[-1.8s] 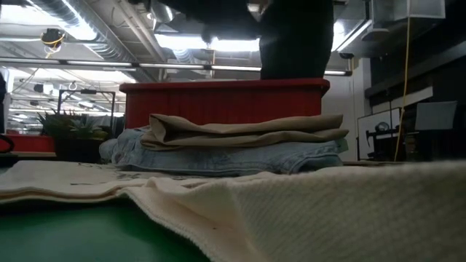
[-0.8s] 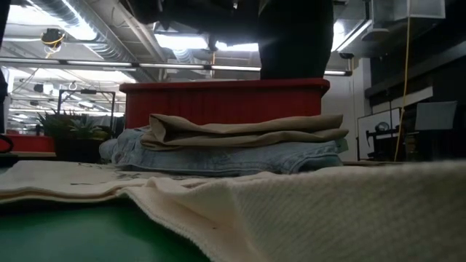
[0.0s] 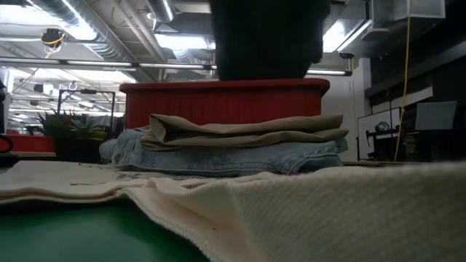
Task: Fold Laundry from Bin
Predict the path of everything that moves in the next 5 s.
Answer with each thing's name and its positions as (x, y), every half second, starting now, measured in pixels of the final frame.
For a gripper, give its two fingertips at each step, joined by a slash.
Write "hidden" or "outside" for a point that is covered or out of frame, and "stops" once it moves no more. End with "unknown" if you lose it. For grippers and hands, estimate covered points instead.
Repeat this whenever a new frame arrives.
dark green garment: (267, 39) (210, 39) (188, 37) (186, 38) (119, 53) (126, 72) (215, 89) (206, 89) (245, 106) (253, 120) (237, 133)
left gripper: outside outside outside outside outside outside outside outside outside (152, 61)/(158, 60) (171, 91)/(177, 90)
right gripper: outside outside outside outside outside outside outside outside outside (406, 38)/(412, 41) (404, 68)/(410, 71)

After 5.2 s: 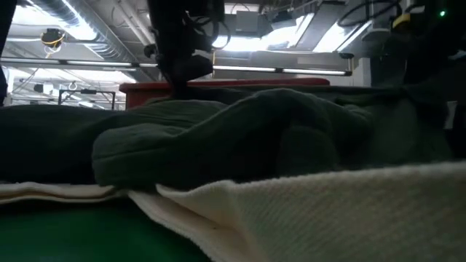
dark green garment: (229, 137) (226, 140) (208, 144) (208, 144) (208, 144) (208, 144) (208, 144) (213, 144) (215, 144) (215, 144) (200, 138)
left gripper: (177, 97)/(183, 96) (189, 103)/(194, 102) (194, 89)/(202, 90) (179, 60)/(186, 60) (83, 49)/(92, 48) (72, 38)/(84, 36) (62, 28)/(75, 26) (53, 22)/(66, 20) (9, 72)/(23, 71) (1, 158)/(16, 155) (0, 91)/(3, 90)
right gripper: (403, 89)/(409, 91) (402, 95)/(409, 96) (403, 95)/(418, 96) (428, 101)/(443, 102) (404, 74)/(422, 76) (420, 120)/(438, 123) (433, 156)/(451, 160) outside outside outside outside

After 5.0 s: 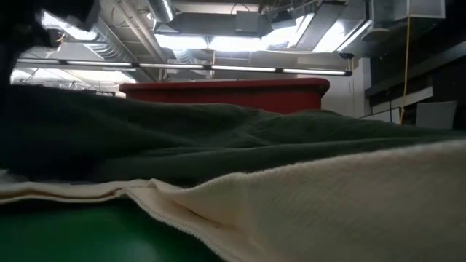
dark green garment: (200, 138) (218, 121) (218, 146) (222, 147) (222, 147) (222, 147) (221, 128) (218, 112) (218, 145) (218, 178) (218, 178)
left gripper: (0, 91)/(3, 90) (2, 60)/(12, 58) (86, 79)/(92, 77) (119, 65)/(127, 64) (74, 132)/(89, 130) (57, 165)/(74, 162) (71, 153)/(84, 151) outside outside outside outside

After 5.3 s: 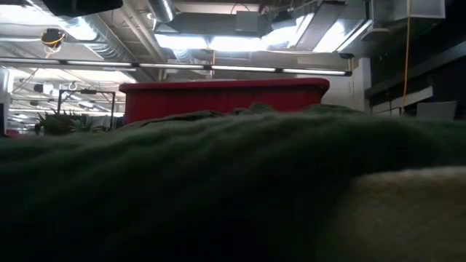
dark green garment: (218, 178) (218, 178) (218, 178) (218, 178) (218, 178) (219, 178) (220, 176) (222, 175) (222, 175) (222, 174) (221, 168)
left gripper: outside outside (151, 29)/(159, 26) (152, 30)/(160, 27) (153, 30)/(160, 27) (150, 38)/(157, 35) (131, 77)/(137, 74) (111, 115)/(118, 114) (100, 140)/(108, 138) (94, 139)/(102, 138) (96, 100)/(103, 99)
right gripper: outside outside (377, 57)/(390, 58) (369, 74)/(382, 75) (357, 97)/(371, 99) (348, 112)/(361, 115) (346, 98)/(355, 100) (344, 83)/(349, 85) (341, 85)/(347, 87) (340, 81)/(346, 83) (350, 68)/(356, 70)

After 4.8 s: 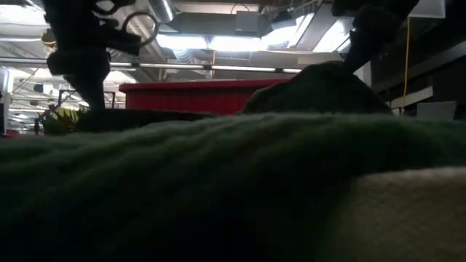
dark green garment: (222, 172) (220, 162) (218, 154) (215, 149) (215, 154) (215, 167) (215, 182) stops
left gripper: (96, 116)/(103, 115) (97, 76)/(104, 75) (52, 56)/(63, 55) (20, 37)/(34, 37) (1, 45)/(8, 44) outside outside outside outside outside outside
right gripper: (342, 72)/(348, 74) (363, 62)/(369, 64) (412, 80)/(421, 82) (441, 83)/(450, 85) (441, 84)/(451, 86) (443, 82)/(454, 84) (451, 79)/(464, 80) outside outside outside outside

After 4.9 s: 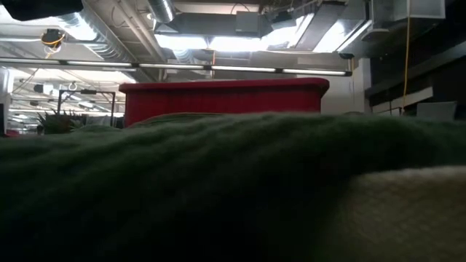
dark green garment: (215, 182) (215, 182) (215, 182) (215, 183) (210, 174) (204, 160) (217, 139) (226, 136) (233, 144) (236, 147) (237, 147)
left gripper: outside outside outside outside outside outside (6, 76)/(18, 74) (4, 96)/(15, 94) (0, 129)/(9, 127) (15, 145)/(30, 142) (38, 95)/(53, 93)
right gripper: outside outside outside outside outside outside (397, 98)/(406, 100) (380, 104)/(388, 106) (351, 114)/(359, 116) (337, 118)/(346, 120) (348, 95)/(354, 95)

